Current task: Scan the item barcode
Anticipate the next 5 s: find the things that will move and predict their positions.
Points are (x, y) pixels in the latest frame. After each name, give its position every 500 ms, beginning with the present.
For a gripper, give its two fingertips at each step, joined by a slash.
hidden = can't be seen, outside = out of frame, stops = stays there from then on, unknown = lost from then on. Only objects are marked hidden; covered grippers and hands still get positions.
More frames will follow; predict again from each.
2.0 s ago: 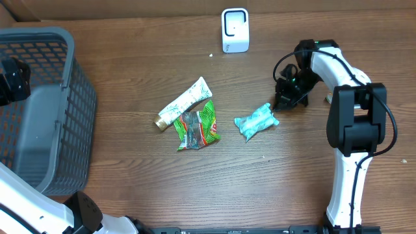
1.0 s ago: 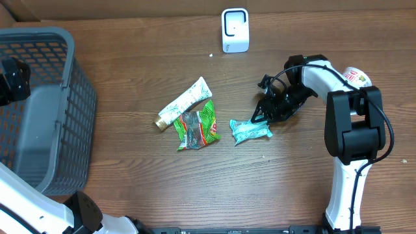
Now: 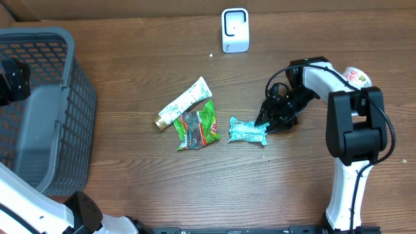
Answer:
light blue snack packet: (248, 131) (248, 131) (246, 131) (243, 129) (251, 92) (261, 90) (261, 75) hidden (248, 1) (240, 5) (239, 5)
robot's right gripper: (256, 126)/(266, 131) (267, 111)/(282, 116) (248, 129)/(262, 135) (251, 131)/(252, 132) (261, 92)/(261, 92) (271, 88)/(271, 88) (272, 68)/(272, 67) outside (250, 1)/(250, 1) (242, 7)/(242, 7) (241, 8)/(241, 8)

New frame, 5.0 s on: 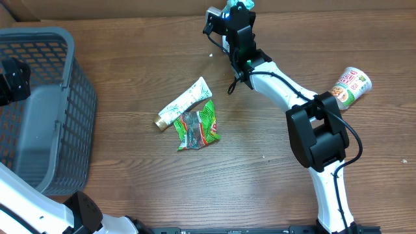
light blue snack packet: (239, 5) (240, 8) (242, 6) (289, 17) (327, 35) (323, 60) (322, 72) hidden (321, 77) stops
instant noodle cup: (350, 88) (350, 88) (350, 88) (350, 88) (350, 88) (350, 88) (354, 93) stops
robot's right gripper: (241, 8)/(241, 8) (243, 10)/(243, 10) (244, 5)/(244, 5) (281, 4)/(281, 4) (341, 51)/(341, 51) (331, 68)/(332, 69) (326, 56)/(346, 72) (248, 69)/(274, 74) (200, 113)/(223, 110) (189, 126)/(211, 122) (196, 124)/(196, 124)

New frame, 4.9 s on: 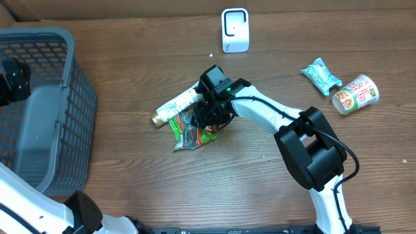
green candy bag: (193, 128) (213, 106) (255, 60) (255, 46) (260, 18) (251, 7) (235, 13) (238, 17) (256, 26) (292, 45) (379, 100)
robot's right gripper: (194, 124)/(203, 123) (219, 100)/(219, 100) (262, 57)/(262, 57) (264, 49)/(264, 49) (259, 2)/(259, 2) (241, 5)/(241, 5) (236, 11)/(236, 11) (231, 13)/(231, 13) (228, 14)/(228, 14) (315, 53)/(315, 53) (396, 119)/(396, 119)

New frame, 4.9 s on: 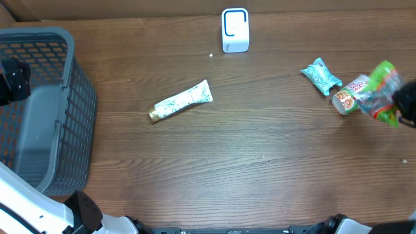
green candy bag: (380, 94) (375, 122) (373, 133) stops
white tube with gold cap: (182, 101) (182, 101) (182, 101) (182, 101) (182, 101) (182, 101) (182, 98) (181, 94) (201, 98) (215, 103) (217, 103)
robot's right gripper: (396, 102)/(396, 102) (383, 123)/(390, 141) (356, 74)/(373, 95) (187, 66)/(203, 68) (167, 105)/(183, 110) (178, 98)/(196, 105) (175, 106)/(181, 108) (178, 90)/(188, 95) (190, 103)/(191, 103) (237, 100)/(253, 109) (207, 93)/(238, 91)

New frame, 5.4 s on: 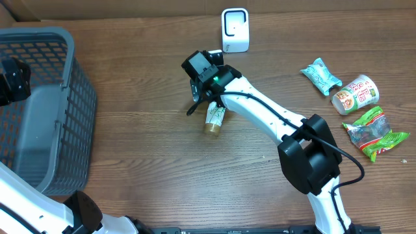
white tube with gold cap: (217, 103) (214, 105) (222, 109) (226, 105) (225, 108) (233, 107) (233, 107) (233, 107) (233, 108) (232, 109) (237, 62)
robot's right gripper: (203, 88)/(232, 84) (208, 107)/(224, 102) (217, 110)/(230, 105) (221, 107)/(228, 106) (222, 109)/(227, 110) (233, 94)/(259, 95) (248, 83)/(272, 83) (240, 96)/(257, 95) (227, 99)/(233, 100) (230, 97)/(230, 97) (237, 50)/(238, 51)

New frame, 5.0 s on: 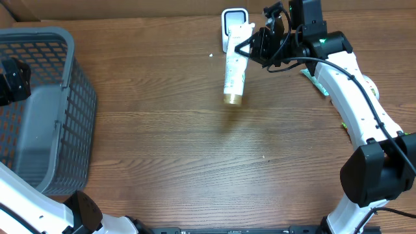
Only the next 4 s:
white tube with gold cap: (237, 62) (237, 47) hidden (237, 4) (231, 2) (232, 2) (221, 6) (231, 5) (230, 8)
robot's right gripper: (237, 50)/(238, 51) (237, 35)/(237, 35) outside outside outside outside (213, 5)/(213, 5) (220, 8)/(220, 7) (226, 3)/(227, 3)

